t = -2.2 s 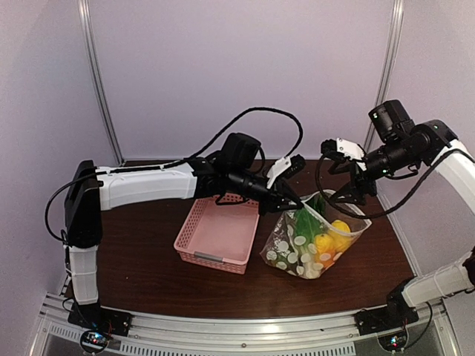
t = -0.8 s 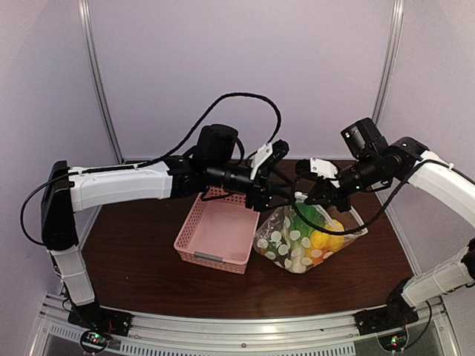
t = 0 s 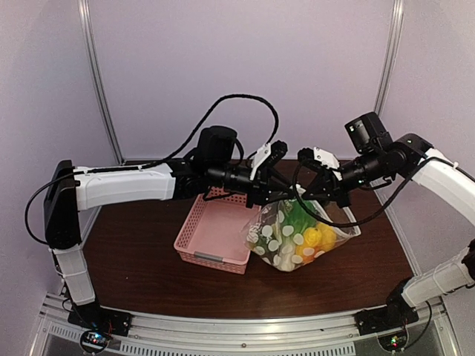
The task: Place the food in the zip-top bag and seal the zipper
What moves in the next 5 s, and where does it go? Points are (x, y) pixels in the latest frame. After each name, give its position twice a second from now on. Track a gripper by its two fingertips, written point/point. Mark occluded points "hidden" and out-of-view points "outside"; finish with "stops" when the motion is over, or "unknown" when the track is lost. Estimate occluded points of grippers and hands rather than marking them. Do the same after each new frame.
polka-dot zip-top bag of food: (298, 232) (290, 231) (289, 230) (289, 228) (289, 228) (289, 228) (289, 228) (298, 224) (308, 224) (321, 228) (317, 234)
robot's left gripper: (293, 188)/(294, 195) (294, 194)/(294, 194) (294, 194)/(294, 194) (294, 190)/(294, 190) (294, 190)/(294, 190) (295, 190)/(295, 191) (293, 192)/(293, 192) (288, 188)/(288, 188) (285, 181)/(288, 189) (300, 165)/(308, 188) (311, 199)/(312, 204)
robot's right gripper: (304, 196)/(304, 196) (300, 192)/(300, 181) (296, 187)/(296, 181) (297, 190)/(297, 185) (298, 188)/(299, 185) (299, 188)/(299, 186) (300, 189)/(301, 188) (310, 192)/(310, 190) (328, 196)/(328, 194) (330, 203)/(330, 202) (327, 203)/(327, 201)

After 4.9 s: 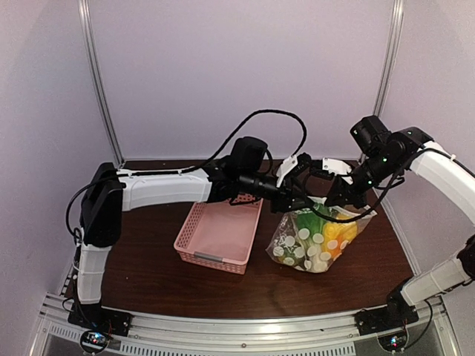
robot's left gripper: (311, 197)/(313, 205) (309, 207)/(309, 208) (309, 207)/(309, 207) (308, 208)/(308, 208) (309, 207)/(309, 207) (309, 206)/(309, 207) (308, 207)/(308, 207) (305, 208)/(305, 208) (305, 208)/(305, 208) (317, 203)/(318, 205) (306, 208)/(306, 209)
robot's right gripper: (327, 203)/(327, 202) (339, 193)/(342, 179) (344, 205)/(348, 191) (341, 205)/(344, 196) (351, 189)/(354, 182) (342, 203)/(344, 197) (343, 209)/(344, 207) (351, 212)/(352, 211) (360, 208)/(361, 207) (355, 204)/(356, 204) (325, 194)/(325, 194)

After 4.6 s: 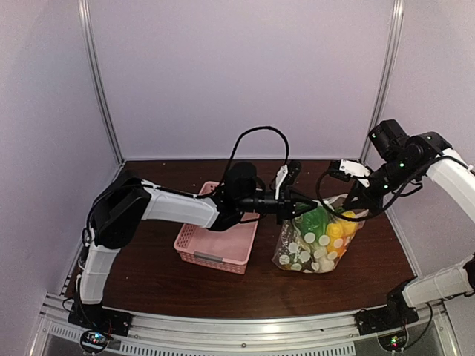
polka-dot zip-top bag of food: (318, 236) (311, 233) (318, 232) (325, 230) stops
robot's left gripper: (316, 203)/(316, 206) (303, 205)/(304, 205) (321, 188)/(322, 190) (324, 233)/(323, 239) (325, 214)/(329, 230) (309, 166)/(325, 176) (318, 210)/(326, 220) (316, 213)/(325, 222) (322, 218)/(329, 226) (314, 215)/(323, 226) (319, 214)/(327, 225)
robot's right gripper: (345, 207)/(345, 206) (322, 189)/(323, 189) (345, 174)/(345, 174) (345, 214)/(345, 213) (336, 216)/(341, 205) (346, 183)/(359, 170) (356, 195)/(361, 178) (357, 210)/(359, 189) (355, 219)/(354, 202) (349, 227)/(347, 210) (345, 211)/(345, 210)

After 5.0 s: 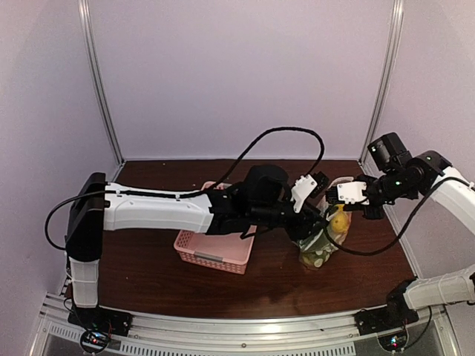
polka-dot zip-top bag of food: (324, 228) (323, 236) (322, 244) (322, 247) (320, 247) (318, 246) (319, 244) (319, 243) (319, 239) (325, 196) (326, 203)
robot's left gripper: (319, 213)/(327, 224) (319, 205)/(328, 216) (313, 200)/(318, 212) (320, 213)/(321, 216) (315, 216)/(315, 217) (305, 215)/(306, 217) (296, 212)/(299, 217) (299, 212)/(300, 213) (300, 211)/(300, 213) (300, 183)/(302, 187) (291, 188)/(305, 208)
robot's right gripper: (345, 209)/(345, 208) (343, 209)/(343, 209) (342, 212)/(342, 211) (342, 214)/(342, 214) (341, 214)/(341, 214) (342, 211)/(342, 211) (342, 215)/(342, 209) (336, 199)/(339, 182) (343, 209)/(345, 192) (346, 164)/(346, 164) (331, 202)/(332, 202)

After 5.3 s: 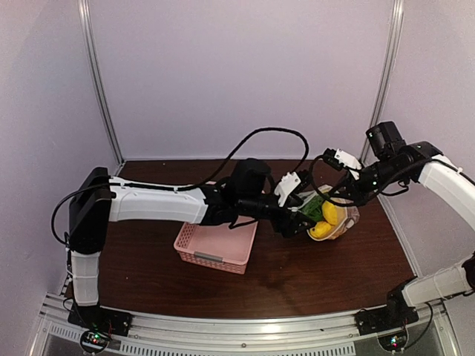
polka-dot zip-top bag of food: (326, 213) (325, 216) (329, 219) (338, 225) (334, 228) (325, 228) (320, 235) (320, 236) (320, 236) (306, 246) (301, 241)
robot's left gripper: (302, 203)/(315, 225) (298, 211)/(304, 217) (309, 210)/(310, 211) (318, 210)/(319, 211) (305, 210)/(316, 218) (269, 166)/(284, 199) (276, 229)/(274, 257) (287, 229)/(288, 246) (287, 235)/(287, 237) (291, 207)/(291, 208) (288, 206)/(288, 206)
robot's right gripper: (331, 194)/(331, 194) (328, 198)/(329, 197) (325, 204)/(325, 204) (325, 213)/(325, 213) (325, 209)/(325, 209) (332, 203)/(332, 203) (336, 209)/(336, 209) (336, 210)/(336, 210) (336, 210)/(336, 210) (345, 198)/(342, 178) (312, 200)/(310, 183)

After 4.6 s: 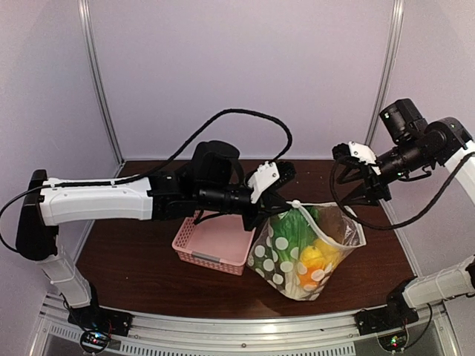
polka-dot zip-top bag of food: (304, 248) (301, 240) (301, 234) (300, 232) (301, 231) (305, 228) (307, 229) (307, 228) (309, 223) (318, 196) (322, 214)
robot's left gripper: (289, 206)/(289, 207) (288, 205)/(288, 206) (289, 199)/(290, 199) (290, 198)/(290, 198) (288, 202)/(288, 202) (281, 204)/(281, 204) (275, 205)/(275, 205) (275, 204)/(276, 204) (276, 203)/(276, 204) (291, 168)/(291, 168) (285, 209)/(290, 216)
robot's right gripper: (341, 203)/(338, 182) (309, 199)/(307, 182) (296, 202)/(296, 191) (296, 194)/(296, 192) (300, 197)/(300, 195) (320, 196)/(320, 195) (345, 196)/(345, 194) (351, 195)/(351, 193) (356, 194)/(356, 192) (362, 171)/(363, 169) (362, 230)/(363, 222)

